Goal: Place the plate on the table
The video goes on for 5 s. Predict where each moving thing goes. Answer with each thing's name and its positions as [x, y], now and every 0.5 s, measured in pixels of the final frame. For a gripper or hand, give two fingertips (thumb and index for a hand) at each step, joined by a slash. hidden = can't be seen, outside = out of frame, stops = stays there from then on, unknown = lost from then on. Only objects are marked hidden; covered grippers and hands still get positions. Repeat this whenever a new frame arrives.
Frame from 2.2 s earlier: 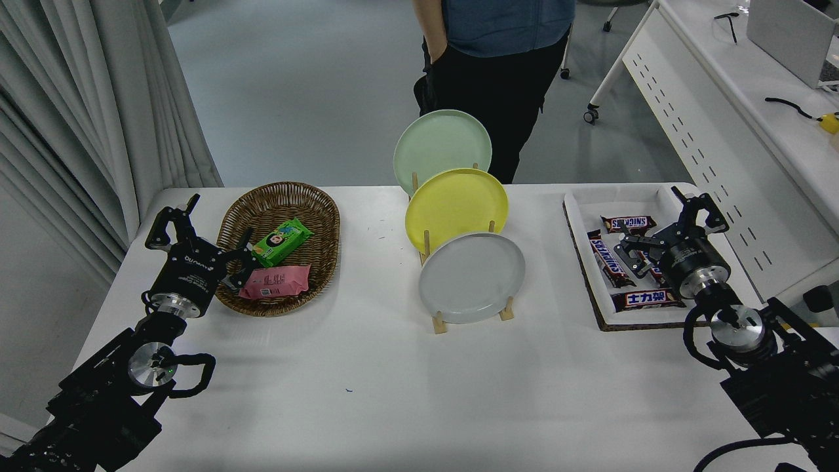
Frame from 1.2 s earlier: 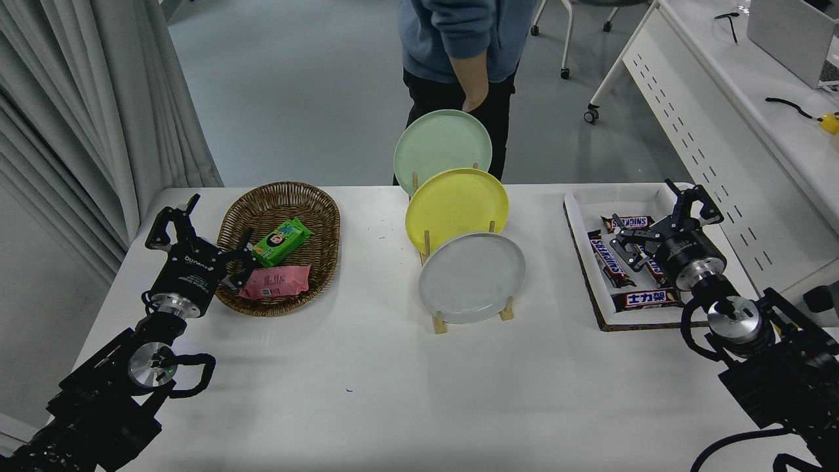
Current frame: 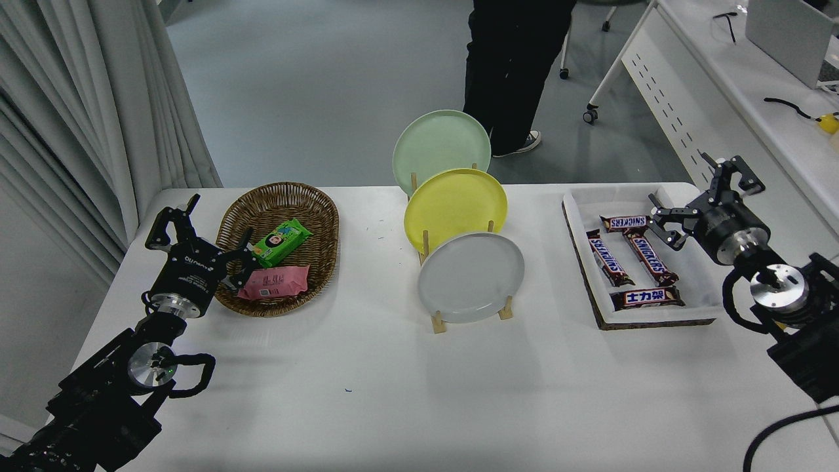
left hand: outside outside outside outside outside [361, 50]/[353, 54] [364, 78]/[359, 84] [375, 119]/[368, 128] [407, 112]/[406, 124] [431, 89]/[437, 102] outside
right hand: outside outside outside outside outside outside [524, 39]/[535, 37] [511, 52]/[513, 56] [486, 42]/[480, 54] [469, 26]/[463, 41] outside
robot's right gripper: [701, 155]/[655, 195] [681, 156]/[655, 207] [650, 167]/[629, 219] [655, 147]/[634, 203] [601, 176]/[590, 233] [549, 184]/[538, 240] [516, 203]/[503, 257] [506, 198]/[490, 251] [509, 202]/[491, 254] [502, 207]/[488, 246] [495, 210]/[484, 241]

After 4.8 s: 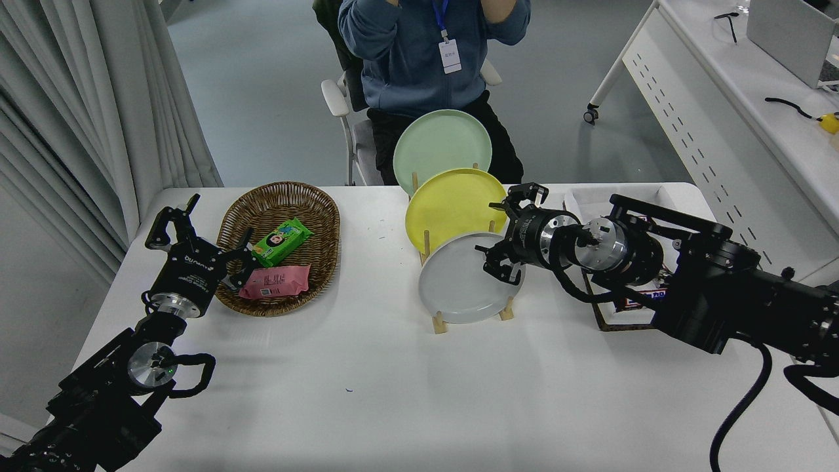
grey plate: [472, 277] [472, 277] [472, 277] [472, 277] [472, 278] [469, 279] [461, 273] [474, 214] [457, 149] [404, 197] [379, 313]
right hand: outside outside outside outside [393, 94]/[379, 111] [390, 81]/[377, 89] [395, 92]/[380, 100] outside outside outside outside
robot's right gripper: [498, 208]/[486, 241] [491, 217]/[483, 240] [487, 219]/[481, 239] [487, 224]/[483, 236] [486, 228]/[483, 238] [483, 233]/[483, 233] [485, 225]/[485, 225] [502, 148]/[502, 148] [496, 70]/[496, 70] [431, 142]/[431, 142] [415, 281]/[415, 281]

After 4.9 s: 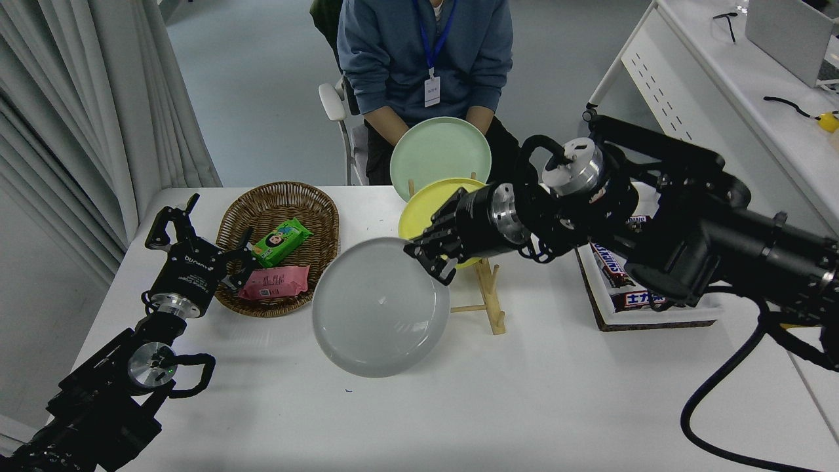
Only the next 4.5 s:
grey plate: [380, 307] [375, 340] [371, 366] [378, 394] [391, 400] [391, 398] [382, 402] stops
robot's right gripper: [415, 259]/[415, 259] [418, 316]/[418, 316] [422, 337]/[422, 337] [428, 371]/[428, 371] [442, 379]/[442, 379] [470, 367]/[432, 387] [422, 371]/[389, 403] [439, 222]/[405, 262] [585, 153]/[543, 189] [681, 166]/[631, 198]

